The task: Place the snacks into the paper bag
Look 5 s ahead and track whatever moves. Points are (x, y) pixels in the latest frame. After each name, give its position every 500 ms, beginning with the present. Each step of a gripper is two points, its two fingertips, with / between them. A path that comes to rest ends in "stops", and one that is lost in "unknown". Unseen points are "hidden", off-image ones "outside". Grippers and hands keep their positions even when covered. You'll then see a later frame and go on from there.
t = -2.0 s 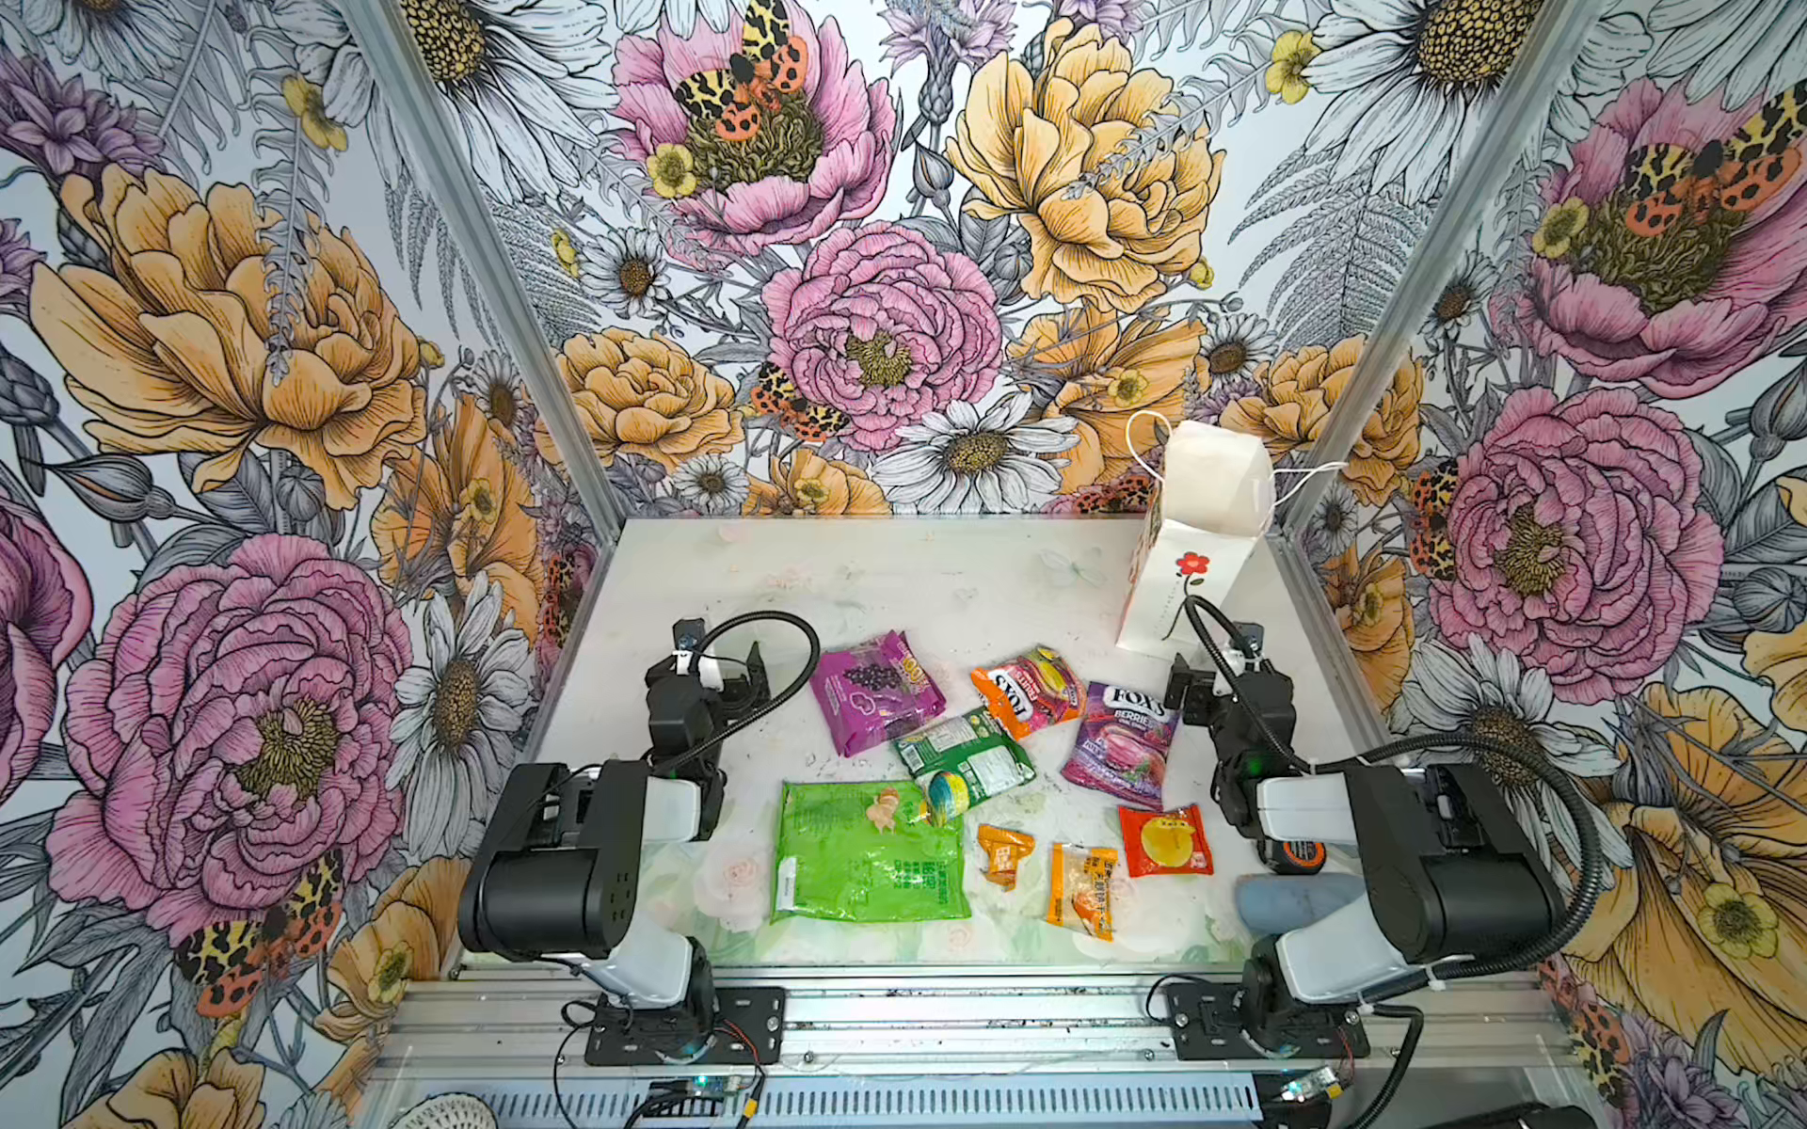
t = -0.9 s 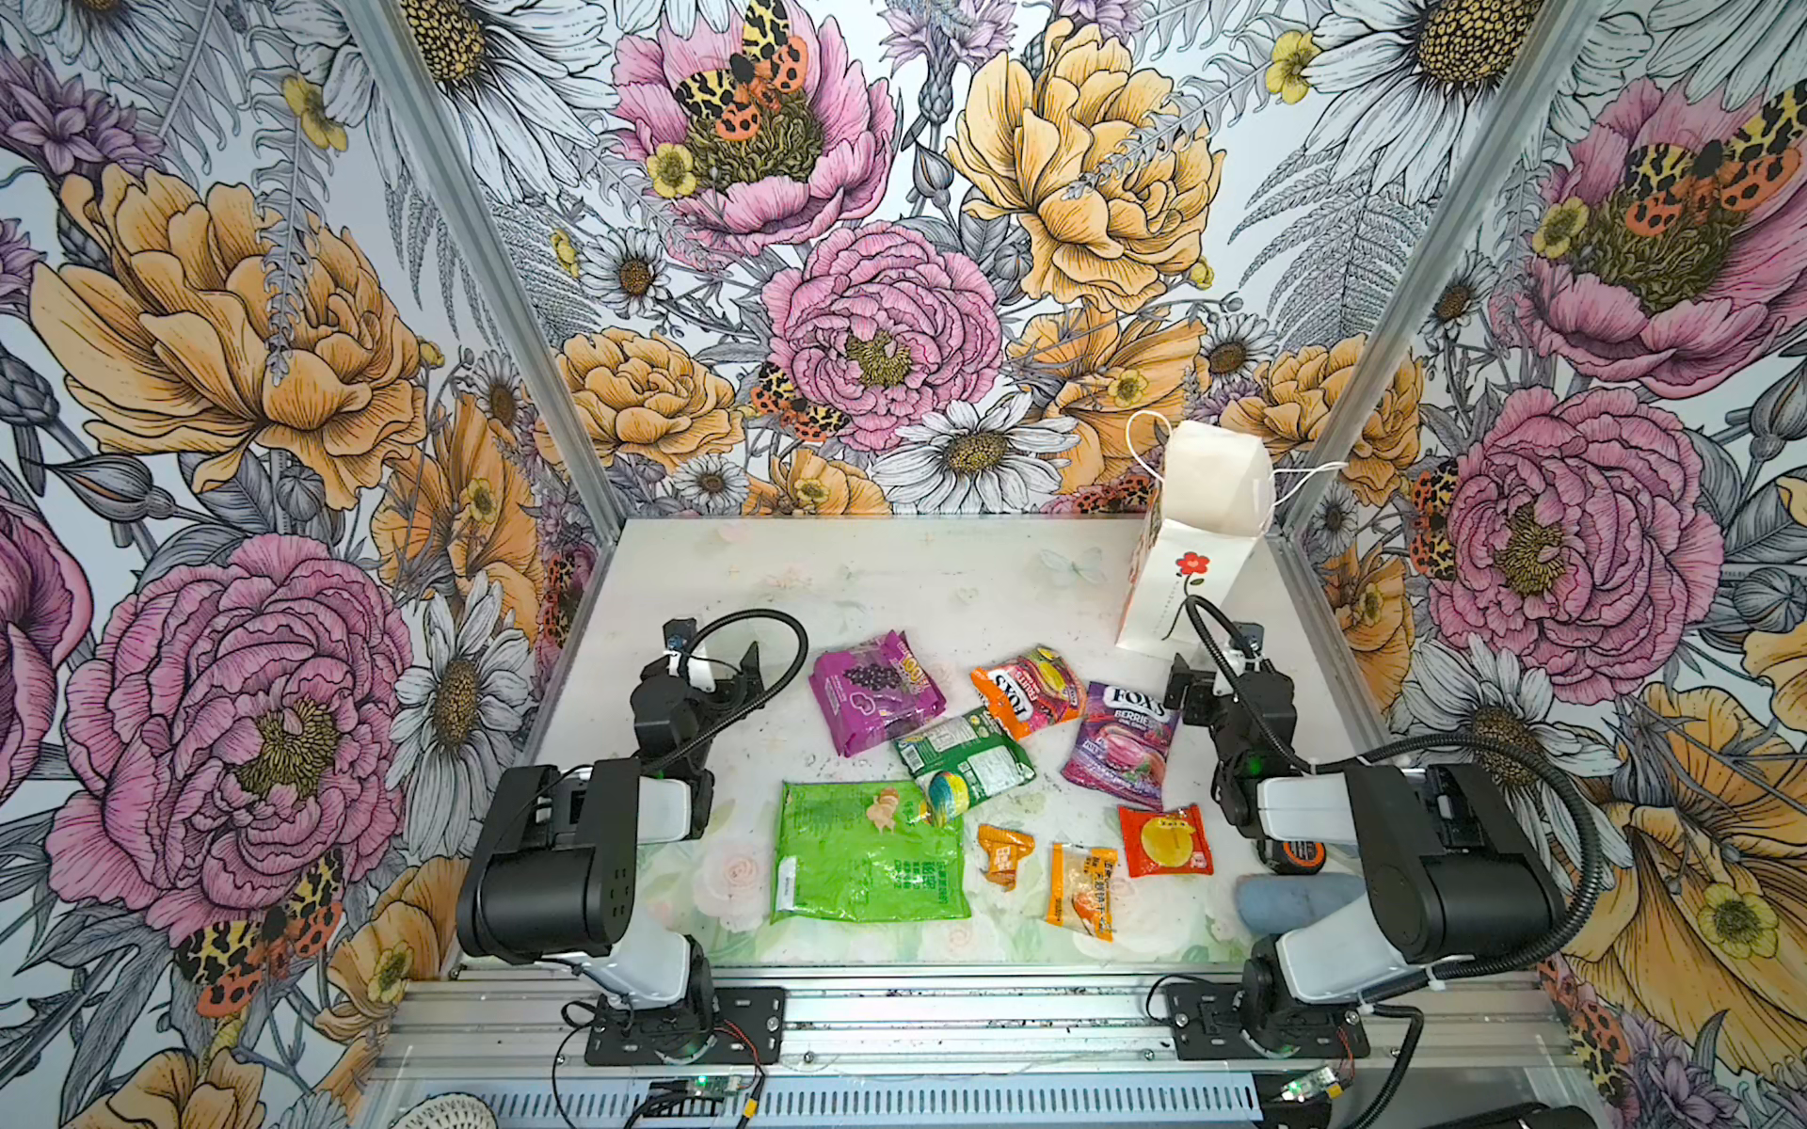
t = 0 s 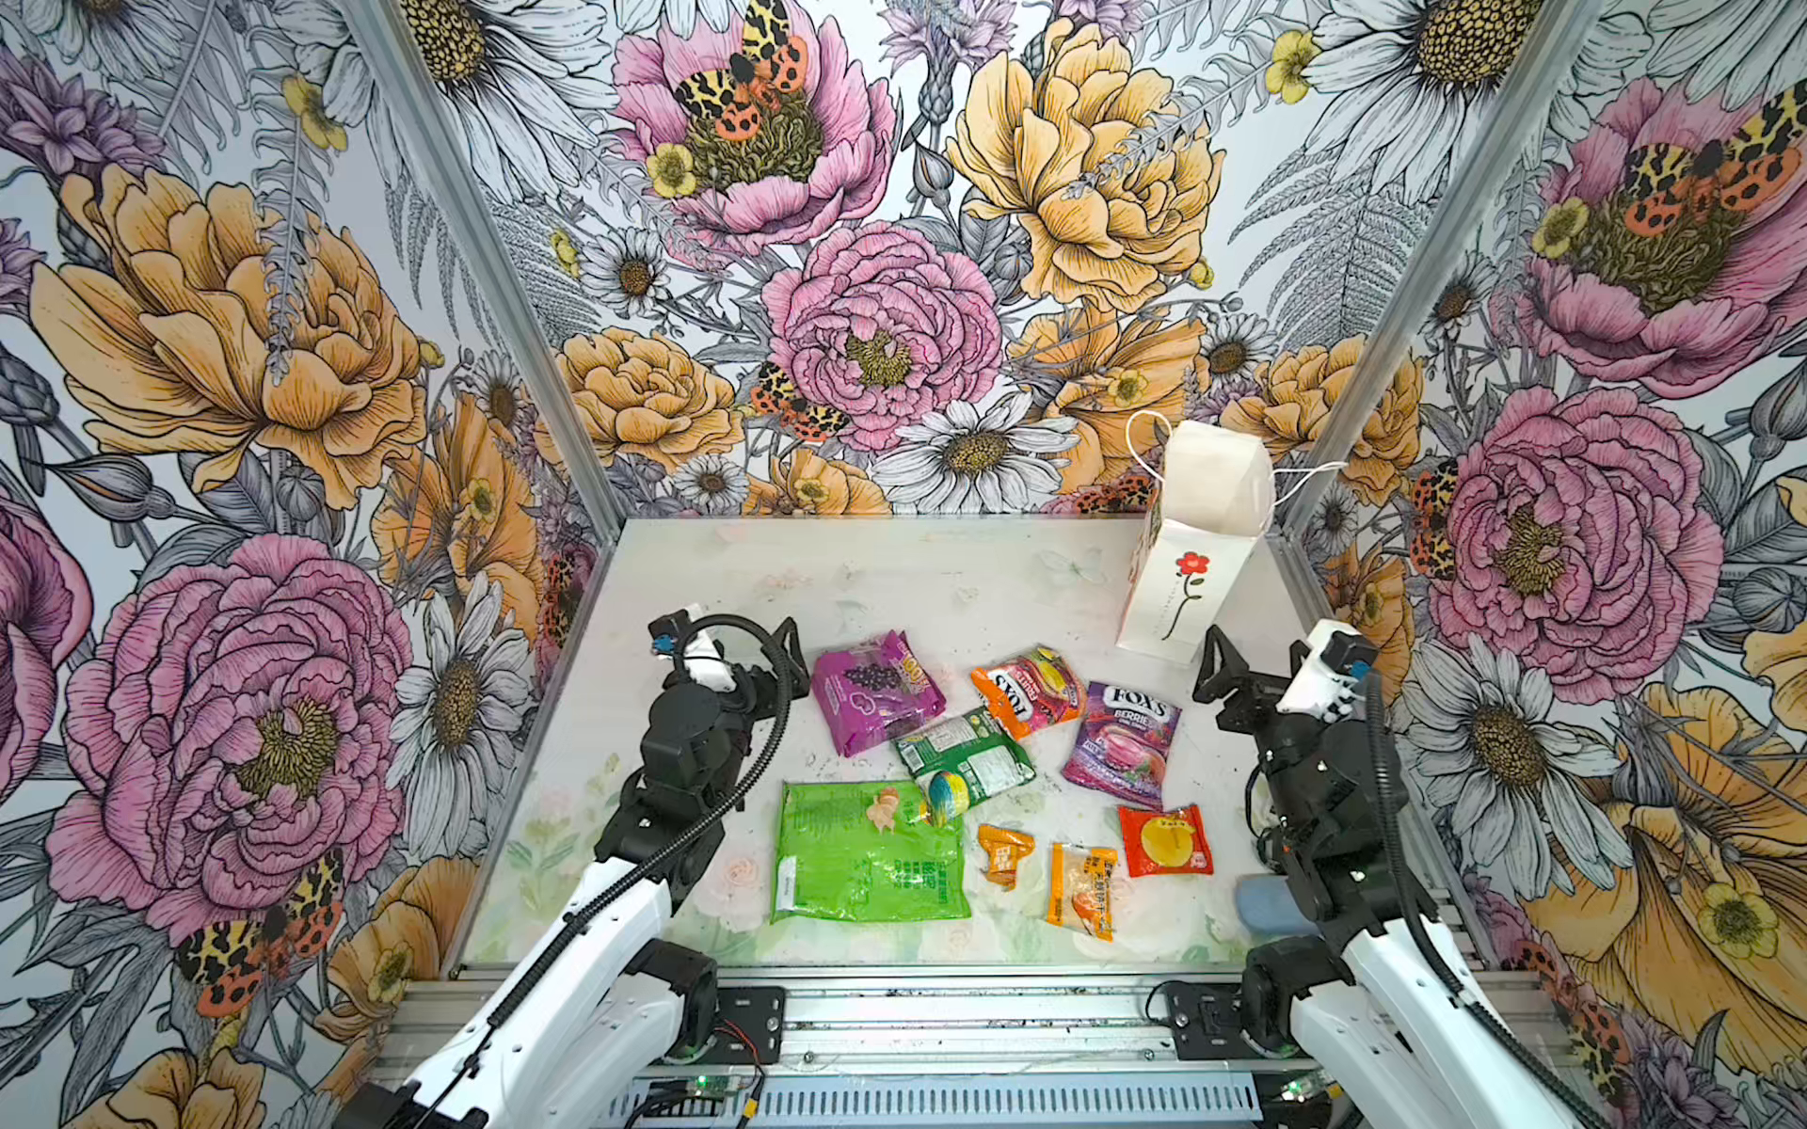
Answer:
white paper bag with flower print: (1194, 539) (1194, 539) (1194, 539) (1194, 539) (1194, 539) (1193, 539) (1172, 534) (1098, 507) (1131, 498) (1117, 514) (1090, 525)
robot's left gripper: (723, 642)/(793, 624) (748, 694)/(802, 668) (774, 708)/(844, 706) (761, 705)/(833, 703) (756, 707)/(829, 704) (756, 709)/(829, 704) (753, 709)/(827, 704) (753, 709)/(827, 704) (758, 715)/(831, 710) (762, 711)/(836, 707) (751, 723)/(825, 712)
robot's right gripper: (1209, 630)/(1287, 646) (1221, 642)/(1290, 673) (1258, 529)/(1339, 571) (1272, 492)/(1342, 532) (1267, 504)/(1302, 521) (1266, 517)/(1278, 522) (1238, 509)/(1240, 509) (1170, 480)/(1172, 480) (1218, 487)/(1220, 487) (1175, 525)/(1177, 526) (1160, 514)/(1161, 514)

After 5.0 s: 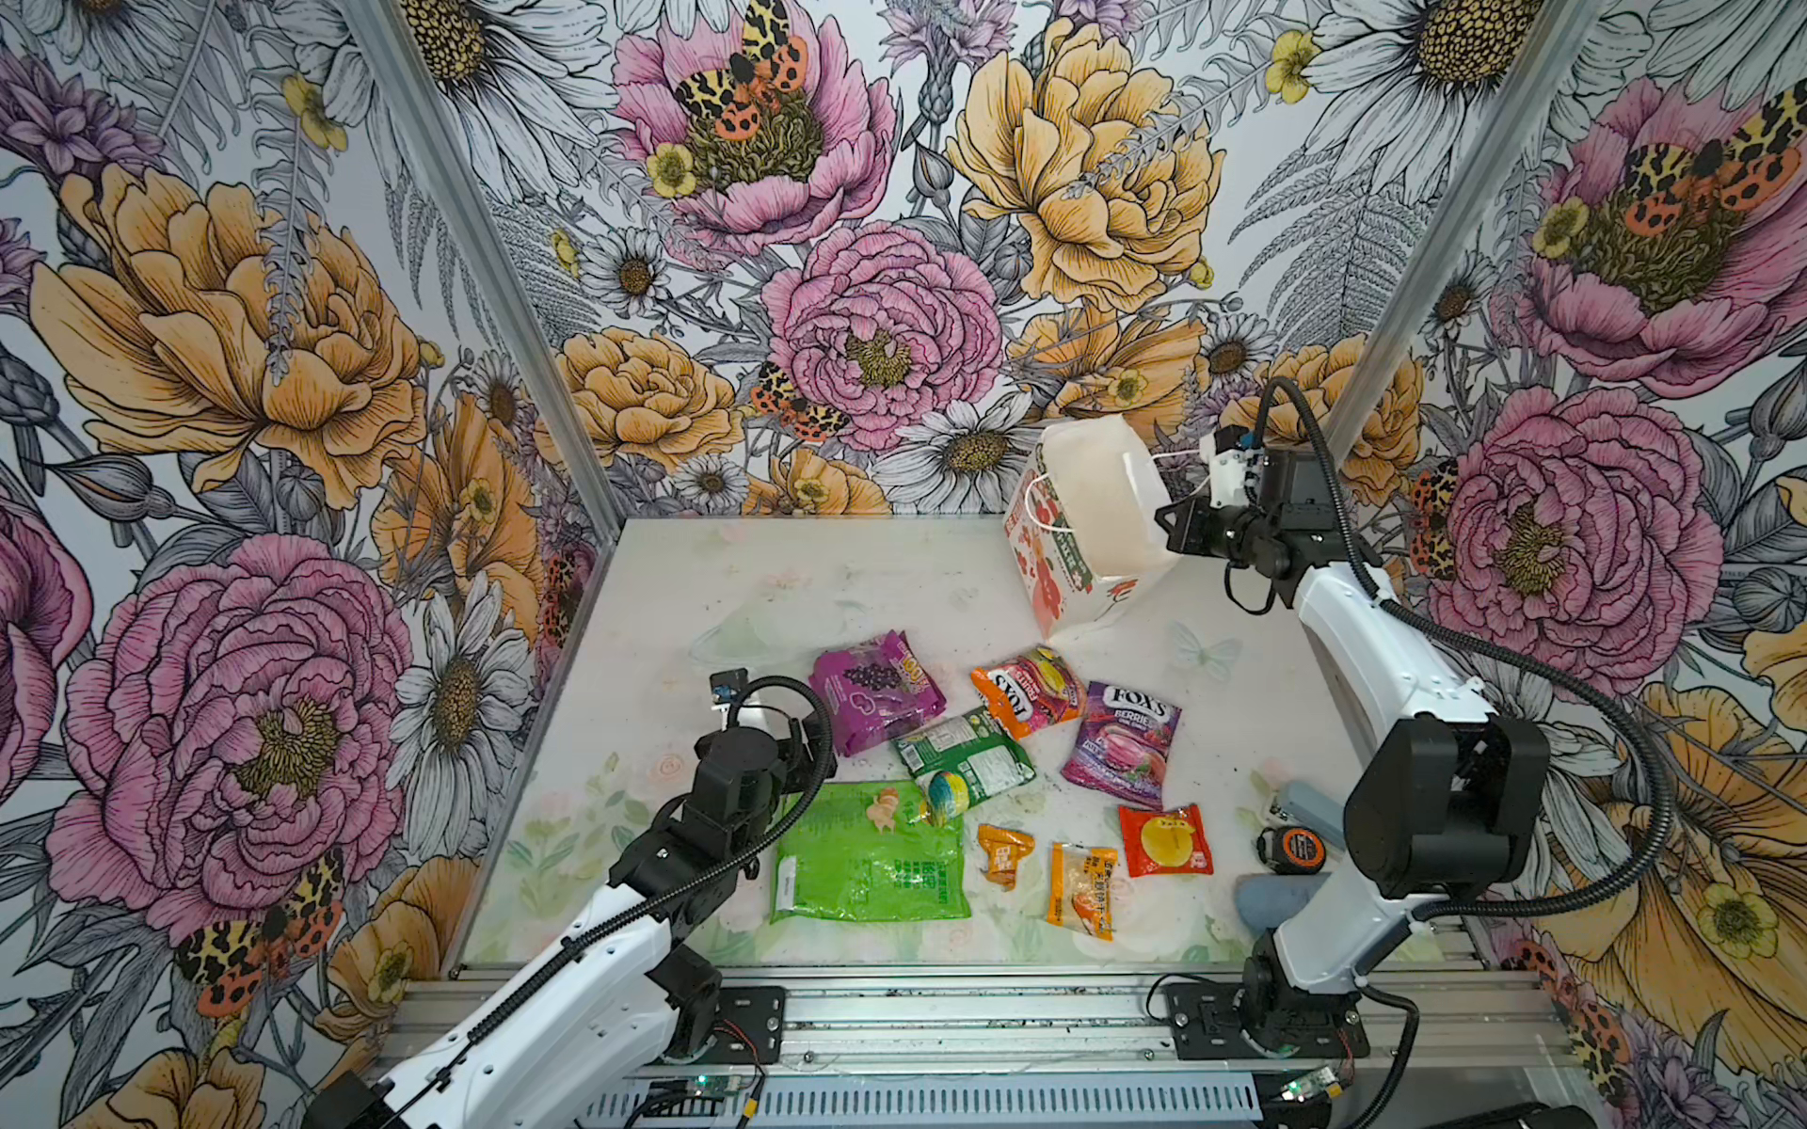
white paper bag with flower print: (1090, 525) (1087, 525) (1095, 522) (1098, 521) (1098, 519) (1098, 519) (1098, 519) (1098, 519) (1094, 522) (1068, 527) (1037, 537)
large light green snack bag: (870, 850) (870, 850) (870, 850) (870, 850) (866, 843) (856, 827) (853, 796) (860, 754) (900, 693) (993, 570) (1053, 472)
robot's left gripper: (751, 723)/(824, 712) (776, 763)/(850, 737) (925, 859)/(1004, 876) (922, 899)/(983, 947) (935, 910)/(967, 938) (922, 866)/(940, 880) (915, 862)/(916, 863) (920, 795)/(922, 795) (893, 663)/(895, 663) (991, 486)/(992, 487) (1090, 389)/(1092, 389)
robot's right gripper: (1159, 514)/(1161, 514) (1159, 516)/(1161, 516) (1166, 512)/(1168, 512) (1171, 511)/(1173, 512) (1171, 513)/(1173, 513) (1174, 511)/(1175, 511) (1173, 511)/(1175, 512) (1172, 511)/(1174, 512) (1166, 516)/(1167, 517) (1139, 520)/(1140, 521) (1097, 525)/(1099, 525)

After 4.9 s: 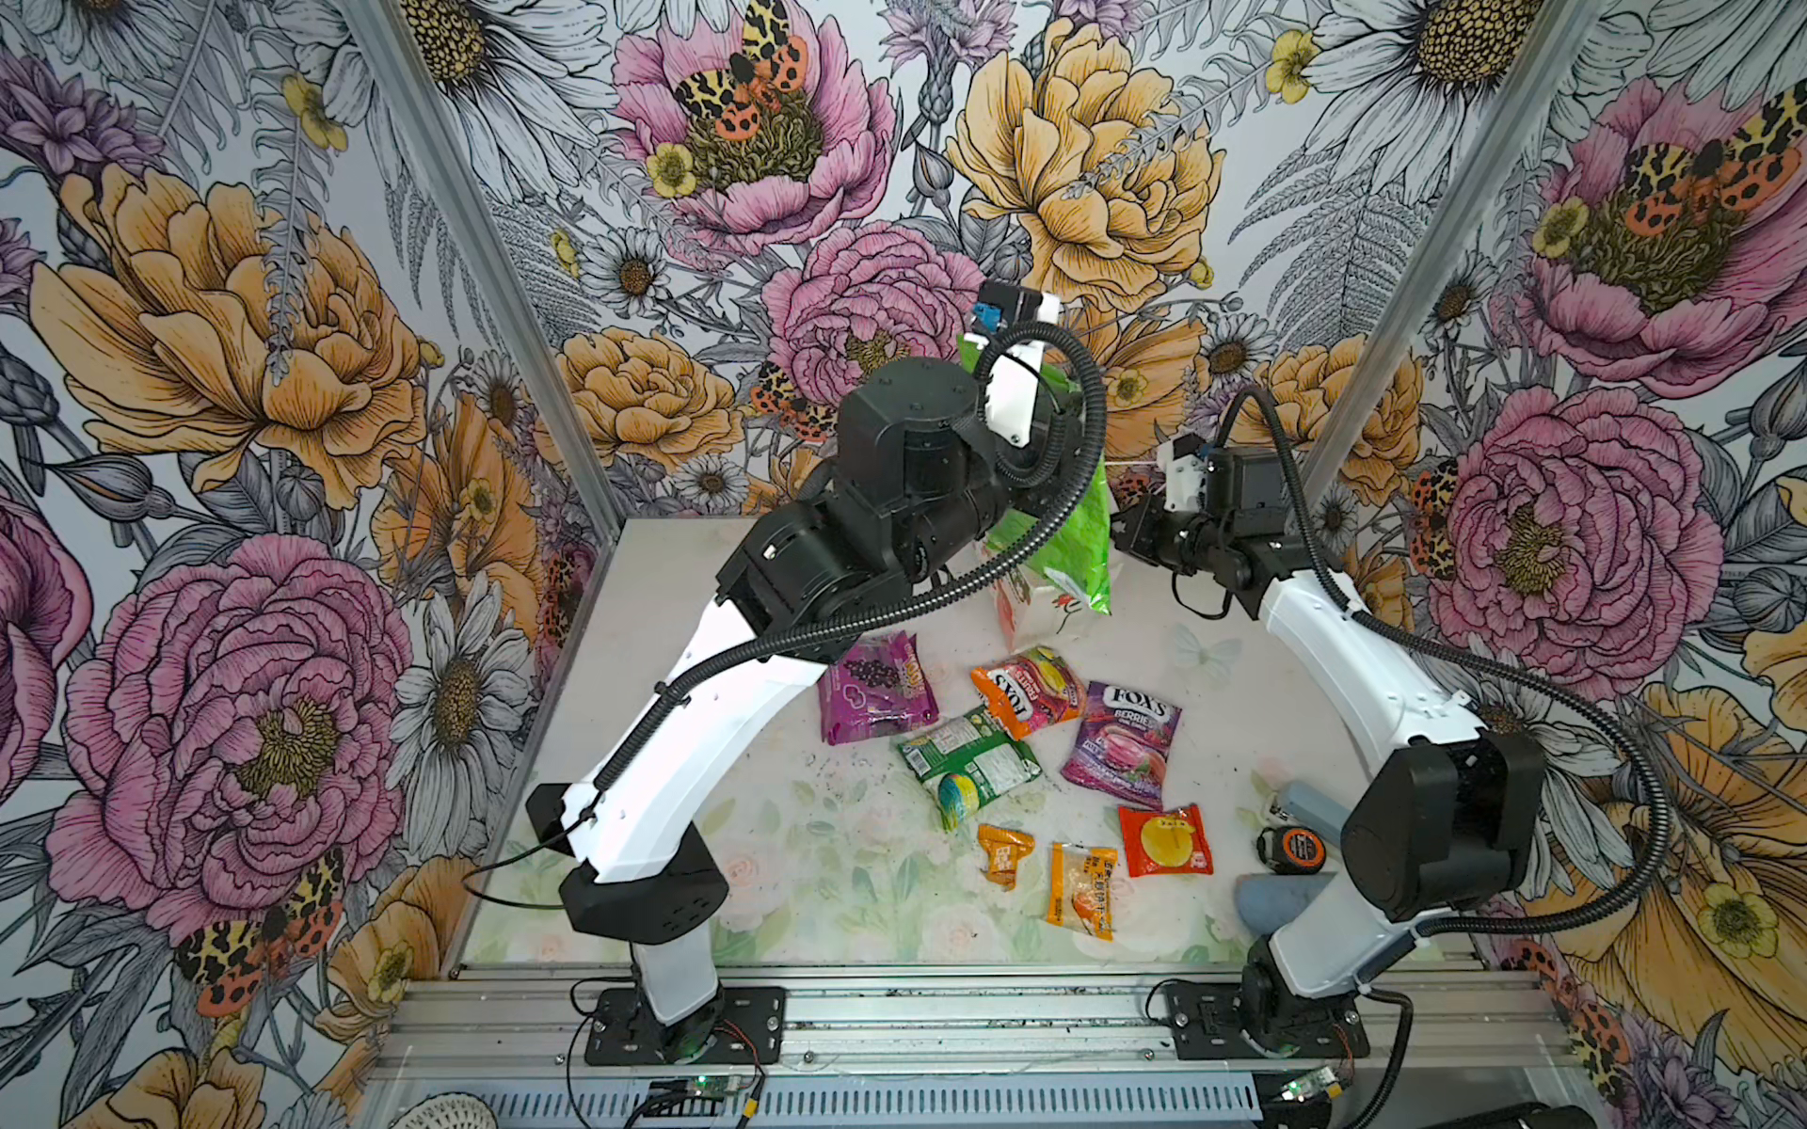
white paper bag with flower print: (1039, 536) (1028, 542) (1025, 542) (1025, 542) (1025, 542) (1025, 540) (1025, 537) (1030, 539) (1041, 537) (1070, 537) (1090, 539)
large light green snack bag: (1050, 477) (1065, 452) (1019, 457) (1022, 500) (1018, 522) (1010, 530) (1009, 533) (1012, 543) (1020, 551) (1048, 550) (1073, 550)
robot's left gripper: (1076, 401)/(1078, 402) (1096, 382)/(1097, 382) (1062, 382)/(1064, 382) (1056, 427)/(1058, 428) (1052, 500)/(1053, 501) (1035, 505)/(1036, 506) (1030, 529)/(1031, 529) (1025, 552)/(1030, 556) (998, 507)/(1053, 533) (794, 550)/(856, 535) (863, 645)/(923, 640)
robot's right gripper: (1104, 523)/(1106, 524) (1076, 531)/(1077, 531) (1074, 533)/(1075, 534) (1072, 539)/(1074, 539) (1076, 536)/(1078, 537) (1082, 532)/(1083, 533) (1083, 528)/(1085, 529) (1087, 530)/(1089, 530) (1100, 527)/(1102, 528) (1136, 529)/(1138, 530) (1141, 534)/(1142, 535)

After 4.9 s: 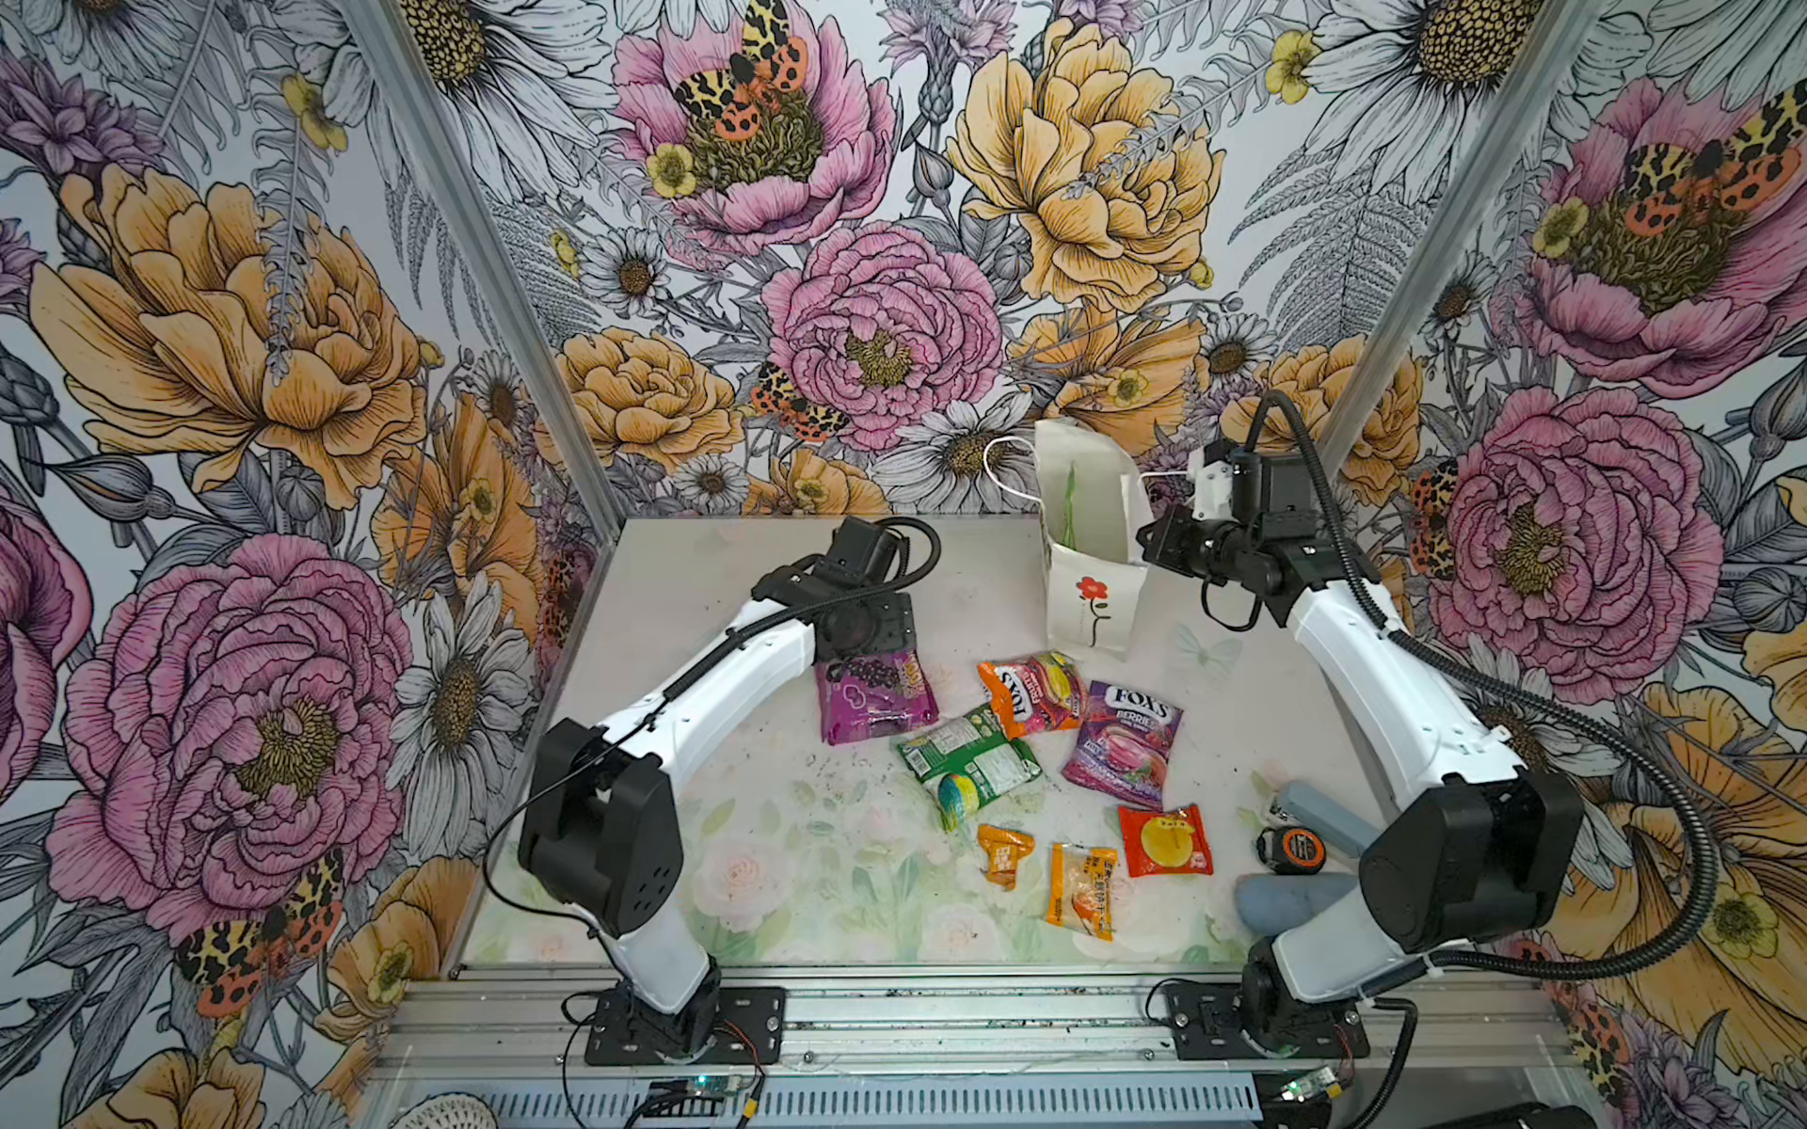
large light green snack bag: (1073, 550) (1073, 550) (1070, 550) (1070, 550) (1069, 550) (1068, 550) (1066, 552) (1065, 553) hidden hidden (1042, 571)
magenta grape snack bag: (875, 686) (875, 686) (875, 686) (864, 686) (887, 696) (911, 707) (975, 693) (1021, 635) (1067, 548) (1067, 523) (1057, 514)
robot's left gripper: (846, 638)/(905, 629) (906, 665)/(957, 671) (893, 681)/(936, 693) (889, 686)/(903, 690) (891, 690)/(892, 691) (927, 682)/(928, 683) (963, 676)/(964, 677) (994, 631)/(996, 632) (1045, 549)/(1047, 550) (1057, 506)/(1059, 507) (1041, 494)/(1043, 494)

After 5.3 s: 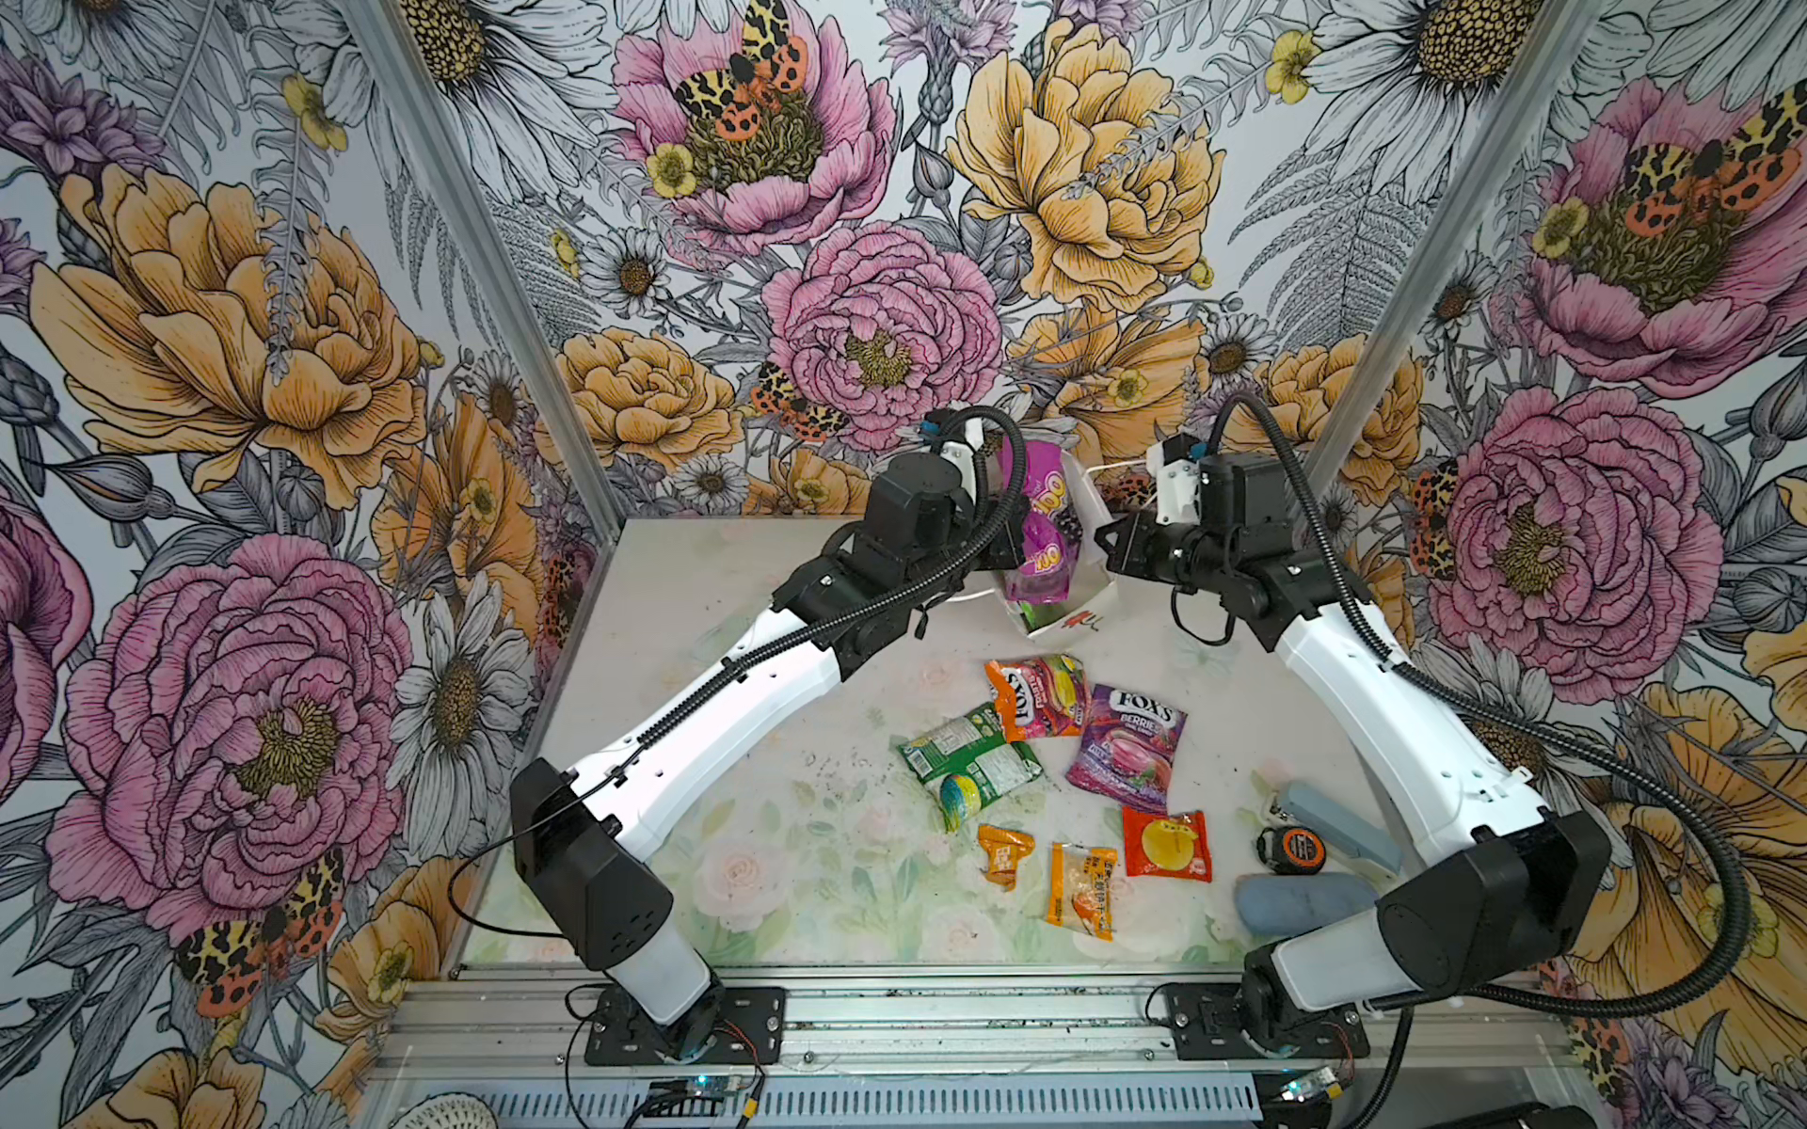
white paper bag with flower print: (1053, 539) (1048, 539) (1046, 540) (1051, 542) (1061, 542) (1074, 548) (1088, 559) (1090, 562) (1100, 566) (1154, 563) (1194, 601)
large light green snack bag: (1039, 573) (1034, 572) (1031, 570) (1034, 570) (1041, 570) (1050, 570) hidden (1073, 567) (1081, 571) (1133, 570) hidden
magenta grape snack bag: (1042, 522) (1044, 517) (1043, 527) (1048, 534) (1056, 541) (1067, 556) hidden hidden (1118, 584) (1166, 583) (1204, 615)
robot's left gripper: (1028, 503)/(1030, 503) (1034, 486)/(1035, 485) (1040, 509)/(1041, 508) (1050, 509)/(1051, 509) (1069, 536)/(1070, 535) (1071, 528)/(1096, 524) (1019, 505)/(1078, 496) (1005, 527)/(1060, 516) (1047, 536)/(1055, 534) (1103, 537)/(1104, 537) (1185, 567)/(1187, 567)
robot's right gripper: (1100, 534)/(1102, 534) (1093, 538)/(1095, 538) (1093, 540)/(1095, 541) (1094, 537)/(1096, 538) (1108, 538)/(1110, 539) (1118, 540)/(1119, 540) (1131, 549)/(1132, 550) (1131, 551)/(1133, 552) (1135, 553)/(1137, 554) (1201, 551)/(1203, 552) (1296, 568)/(1299, 569)

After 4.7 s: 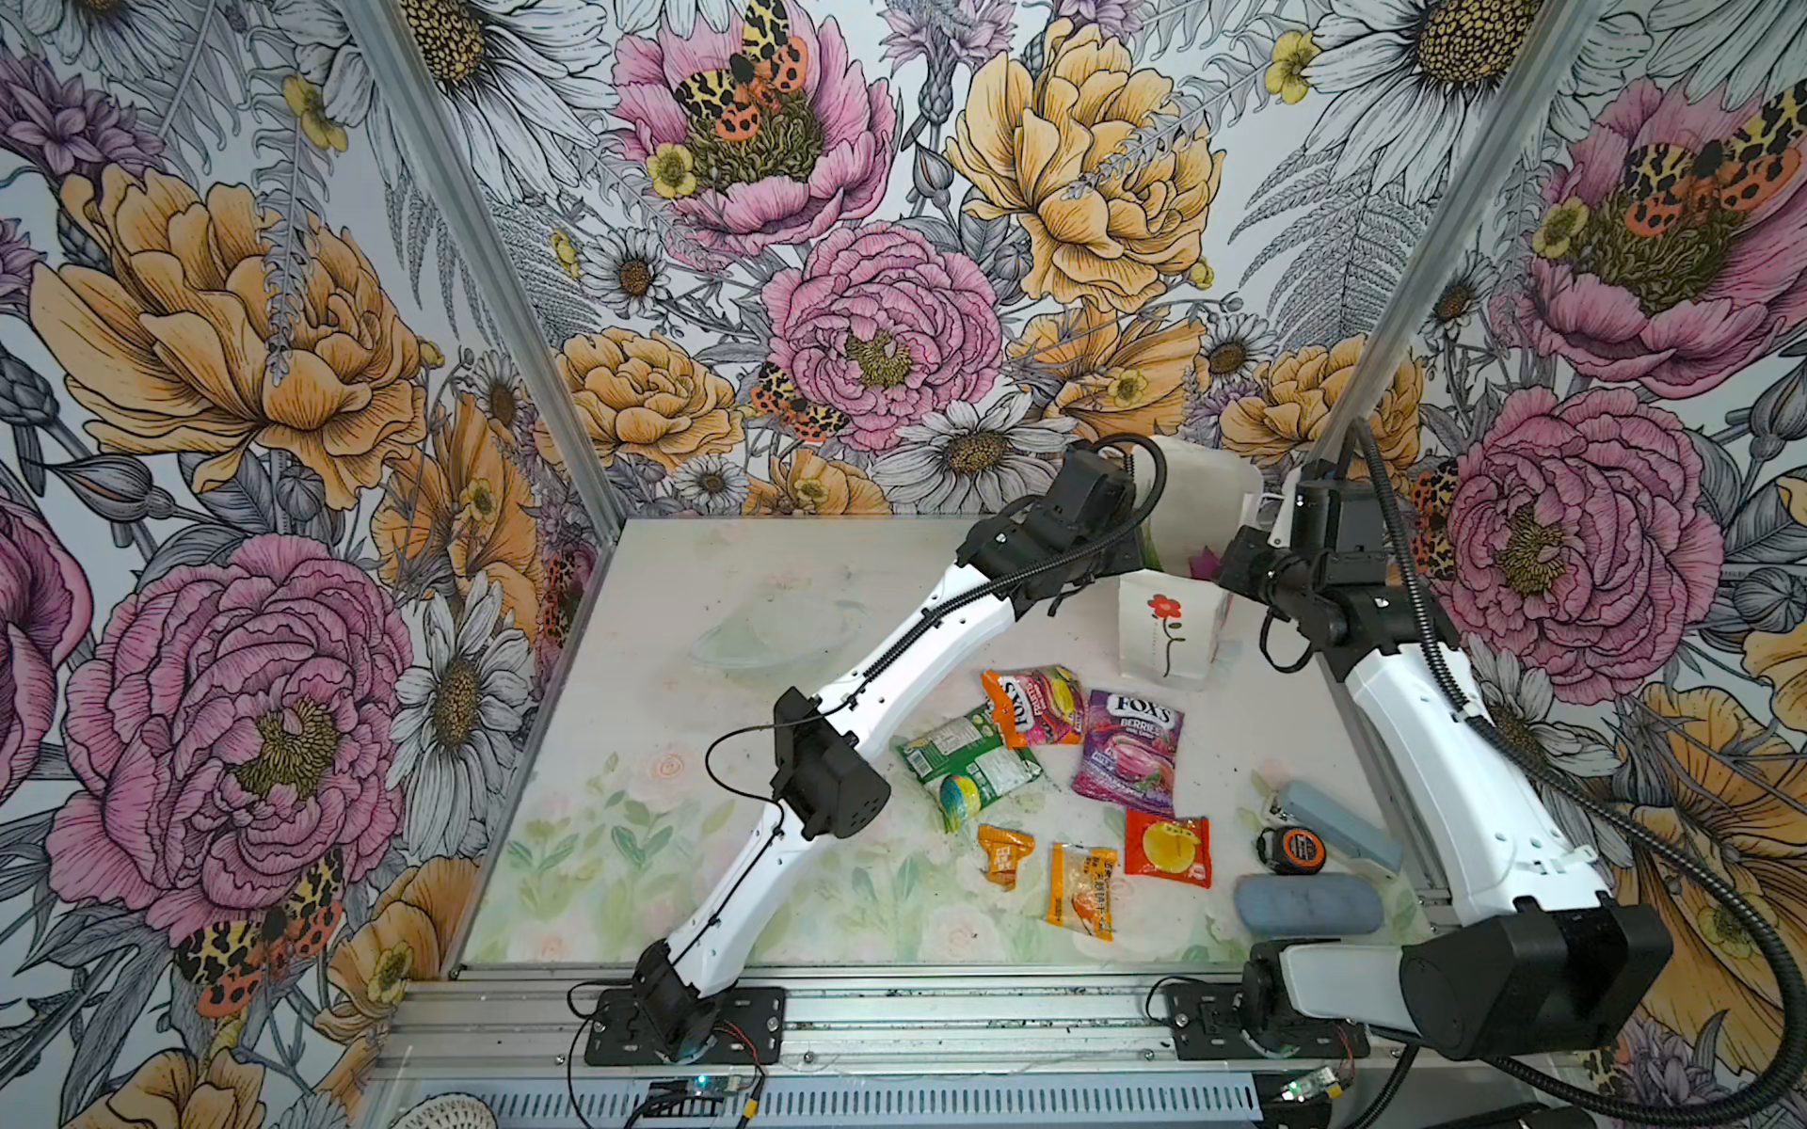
white paper bag with flower print: (1186, 562) (1200, 627) (1214, 693) (1179, 701) (1106, 675) (1124, 650) (1147, 637) (1150, 625) stops
large light green snack bag: (1163, 570) hidden hidden (1152, 706) hidden hidden hidden hidden hidden hidden hidden
magenta grape snack bag: (1197, 581) (1209, 638) (1220, 694) (1186, 701) (1116, 677) (1131, 659) hidden (1158, 635) stops
dark green candy packet: (968, 762) (968, 762) (968, 762) (966, 764) (950, 767) (935, 770) stops
orange Fox's candy packet: (1033, 706) hidden hidden hidden hidden hidden (988, 666) stops
purple Fox's candy packet: (1126, 751) (1126, 753) (1126, 756) (1115, 754) (1049, 745) (1021, 742) stops
robot's left gripper: (1132, 542)/(1134, 542) (1214, 610)/(1215, 610) (1195, 696)/(1197, 697) (1125, 688)/(1127, 688) (1062, 667)/(1063, 667) (1108, 643)/(1110, 643) (1140, 626)/(1142, 626) (1128, 601)/(1130, 601) (1111, 602)/(1164, 609) (1071, 602)/(1147, 621) (871, 646)/(937, 639)
robot's right gripper: (1239, 552)/(1241, 553) (1310, 594)/(1313, 595) (1271, 664)/(1274, 665) (1209, 661)/(1212, 661) (1147, 641)/(1149, 642) (1179, 620)/(1181, 621) (1200, 616)/(1202, 616) (1198, 601)/(1200, 602) (1204, 600)/(1206, 601) (1211, 595)/(1212, 596) (1226, 599)/(1228, 600)

